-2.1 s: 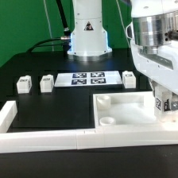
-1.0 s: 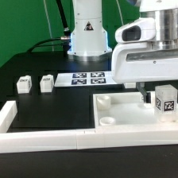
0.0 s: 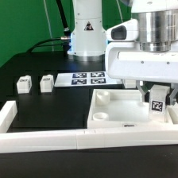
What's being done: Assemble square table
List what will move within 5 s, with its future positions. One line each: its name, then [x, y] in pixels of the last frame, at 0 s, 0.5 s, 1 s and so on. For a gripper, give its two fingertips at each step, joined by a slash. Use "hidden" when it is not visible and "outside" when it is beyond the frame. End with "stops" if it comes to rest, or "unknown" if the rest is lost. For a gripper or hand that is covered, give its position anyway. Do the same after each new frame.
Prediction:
gripper: [151, 102]/[166, 104] [145, 102]/[170, 105] [141, 101]/[175, 105] [143, 96]/[176, 99] [150, 71]/outside [148, 74]/outside [132, 77]/[158, 73] [130, 74]/[156, 71] [127, 74]/[151, 72] [120, 77]/[143, 76] [119, 77]/[141, 77]

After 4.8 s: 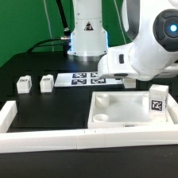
white table leg: [129, 80] [129, 80] [129, 79] [126, 76] [122, 66] [117, 64] [113, 61] [111, 67] [108, 74] [103, 78] [99, 83]
gripper: [120, 77]/[143, 76] [118, 79]/[140, 79] [122, 79]/[135, 79] [123, 79]/[133, 79] [114, 63]/[125, 63] [101, 54]/[113, 54] [105, 59]/[119, 59] [101, 54]/[116, 54] [100, 68]/[115, 67] [93, 72]/[109, 72] [87, 73]/[103, 73]

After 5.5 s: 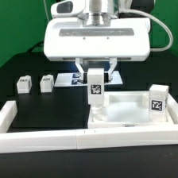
white square tabletop: [131, 110] [131, 110] [130, 109] [130, 109] [130, 109] [130, 109] [130, 109] [131, 109] [132, 109] [135, 110] [136, 110]
white table leg: [158, 103] [158, 103] [158, 103] [158, 102] [158, 102] [158, 102] [158, 102] [158, 102] [160, 101] [164, 102] [166, 104]
white table leg: [96, 88] [101, 96] [101, 100] [103, 100] [104, 100] [104, 100] [104, 100] [102, 100] [102, 100] [105, 102] [109, 103]
gripper: [88, 82]/[103, 82] [92, 89]/[107, 89] [95, 94]/[110, 94] [88, 94]/[114, 95] [84, 94]/[117, 95] [84, 93]/[117, 93] [81, 94]/[115, 93] [87, 94]/[109, 94] [92, 94]/[106, 95] [96, 94]/[103, 97] [97, 94]/[100, 98]

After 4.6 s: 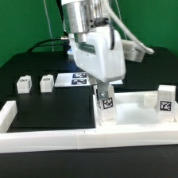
white table leg: [106, 103] [110, 103] [112, 104] [111, 104] [109, 104] [108, 104] stops
gripper: [96, 94]/[102, 98] [98, 94]/[101, 98] [108, 93]/[135, 98] [88, 100]/[122, 100] [97, 100]/[113, 101] [100, 100]/[111, 103] [103, 99]/[106, 104] [97, 96]/[117, 103] [96, 98]/[127, 101] [98, 99]/[127, 100] [103, 99]/[117, 102]

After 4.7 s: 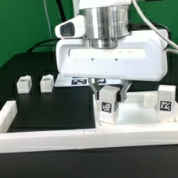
gripper: [101, 100]/[121, 101] [103, 99]/[114, 102] [106, 99]/[107, 105] [102, 97]/[117, 105] [93, 100]/[124, 103] [100, 103]/[123, 102] [101, 102]/[114, 104] [106, 100]/[108, 106] [105, 99]/[118, 105] [97, 100]/[123, 105] [95, 102]/[117, 103]

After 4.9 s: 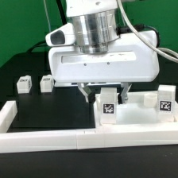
gripper: [92, 102]/[120, 103] [100, 102]/[112, 104] [106, 100]/[110, 106] [109, 101]/[108, 108] [97, 102]/[113, 111] [92, 104]/[122, 107] [95, 106]/[121, 108] [102, 105]/[113, 108] [108, 103]/[109, 109] [110, 103]/[106, 110] [115, 95]/[109, 109]

